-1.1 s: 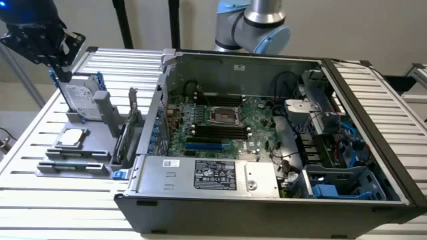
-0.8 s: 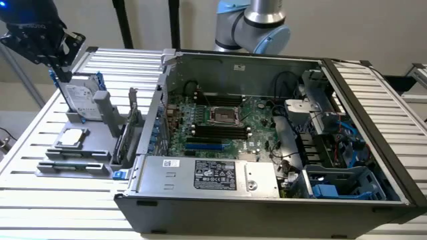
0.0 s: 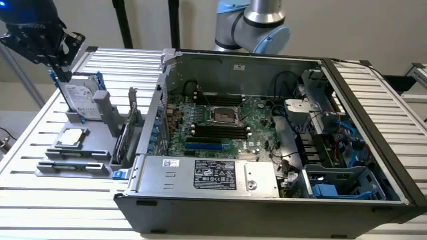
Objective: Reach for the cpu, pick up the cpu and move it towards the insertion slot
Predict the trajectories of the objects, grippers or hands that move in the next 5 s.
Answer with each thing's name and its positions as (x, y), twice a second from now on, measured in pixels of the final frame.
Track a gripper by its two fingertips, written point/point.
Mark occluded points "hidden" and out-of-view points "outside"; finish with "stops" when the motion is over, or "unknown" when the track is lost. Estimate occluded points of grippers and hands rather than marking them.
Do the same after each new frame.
gripper: (67, 81)/(67, 81) (61, 80)/(61, 80) (52, 80)/(52, 80) (46, 80)/(45, 80) (43, 80)/(43, 80) (43, 80)/(43, 80) (43, 80)/(43, 80) (45, 80)/(40, 80) (51, 80)/(35, 79) (55, 79)/(29, 78) (58, 80)/(28, 79)

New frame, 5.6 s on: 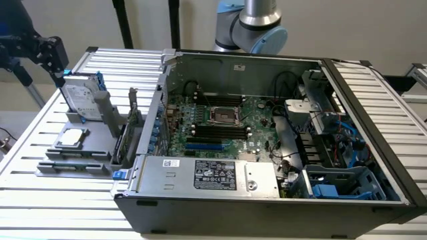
gripper: (61, 86)/(31, 85) (62, 90)/(32, 90) (63, 95)/(34, 94) (64, 100)/(35, 99) (65, 104)/(37, 103) (67, 108)/(39, 107) (69, 111)/(41, 110) (71, 114)/(43, 113) (72, 117)/(45, 116) (74, 119)/(47, 119) (75, 122)/(49, 121)

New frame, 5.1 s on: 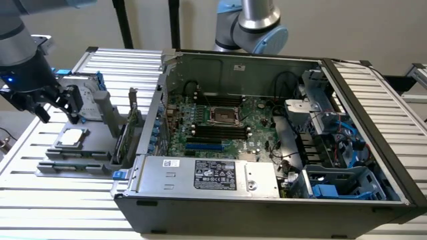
gripper: (75, 122)/(49, 122) (75, 124)/(49, 124) (77, 126)/(51, 126) (78, 129)/(53, 128) (80, 131)/(55, 130) (81, 133)/(56, 133) (82, 135)/(58, 135) stops

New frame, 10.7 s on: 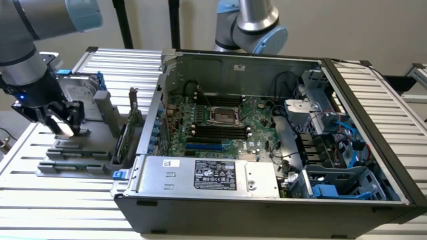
square silver cpu: (66, 130) (64, 124) (63, 117) (61, 111) (63, 104) (68, 97) (73, 90) (79, 83) (85, 78) (97, 75) (109, 73)
gripper: (76, 132)/(58, 131) (74, 126)/(55, 125) (72, 120)/(53, 119) (71, 113)/(51, 112) (71, 106)/(50, 105) (74, 98)/(53, 97) (81, 91)/(59, 89) (90, 84)/(67, 83) (99, 79)/(76, 77) (110, 75)/(86, 73) (121, 72)/(97, 71)

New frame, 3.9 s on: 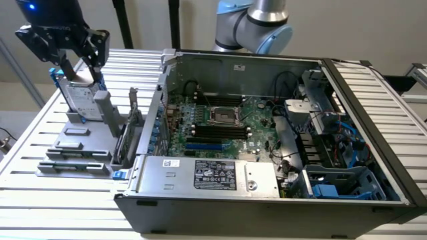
square silver cpu: (83, 78) (95, 76) (107, 73) (119, 71) (131, 69) (142, 69) (153, 69) (165, 69) (178, 70) (190, 71) (202, 72)
gripper: (97, 80)/(74, 78) (107, 75)/(84, 74) (118, 72)/(95, 71) (130, 71)/(106, 70) (142, 71)/(119, 69) (154, 71)/(131, 70) (166, 71)/(143, 70) (178, 71)/(154, 70) (189, 72)/(166, 70) (201, 73)/(179, 71) (212, 74)/(190, 73)

